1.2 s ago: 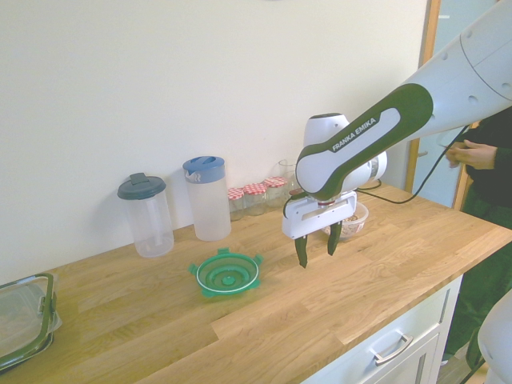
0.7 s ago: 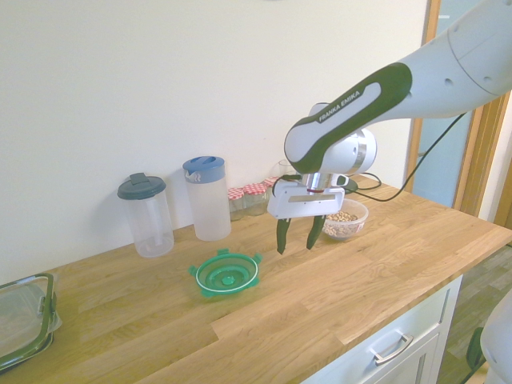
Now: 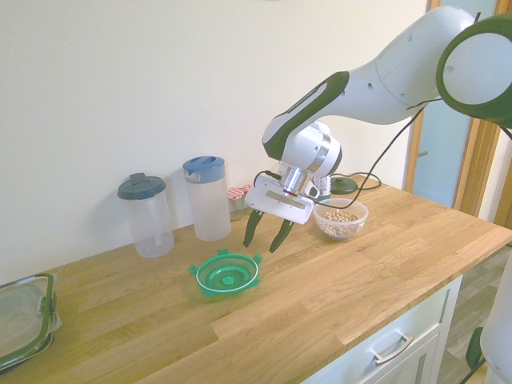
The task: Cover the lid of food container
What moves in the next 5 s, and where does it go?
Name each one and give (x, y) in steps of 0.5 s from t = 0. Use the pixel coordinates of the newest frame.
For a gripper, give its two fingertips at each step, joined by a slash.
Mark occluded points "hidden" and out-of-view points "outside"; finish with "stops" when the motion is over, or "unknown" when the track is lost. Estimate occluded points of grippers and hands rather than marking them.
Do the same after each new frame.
green round lid: (227, 274) (227, 274) (226, 274) (225, 275) (219, 277) (219, 273) (248, 239) (293, 191) (331, 156) (355, 155) (373, 156)
robot gripper: (246, 246)/(271, 252) (228, 256)/(255, 262) (226, 259)/(250, 266) (225, 262)/(247, 270) (231, 267)/(244, 270) (235, 267)/(242, 268) (261, 231)/(266, 230) (299, 178)/(303, 175) (331, 139)/(334, 135) (346, 142)/(348, 138) (356, 147)/(357, 143)

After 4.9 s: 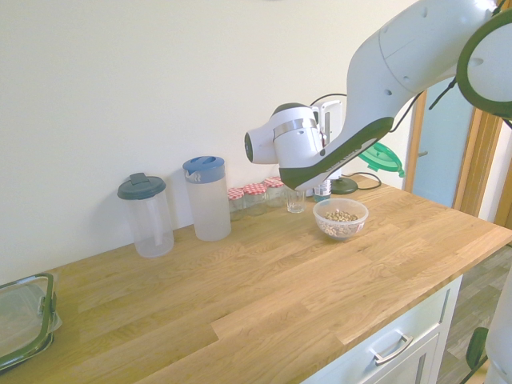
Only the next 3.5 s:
green round lid: (376, 154) (360, 168) (352, 182) (349, 187) (347, 192) (342, 200) (338, 207) (338, 211)
robot gripper: (358, 145)/(359, 141) (343, 161)/(344, 157) (334, 176)/(335, 172) (331, 182)/(332, 178) (329, 189)/(330, 183) (324, 200)/(326, 185) (313, 210)/(316, 182) (288, 217)/(297, 188)

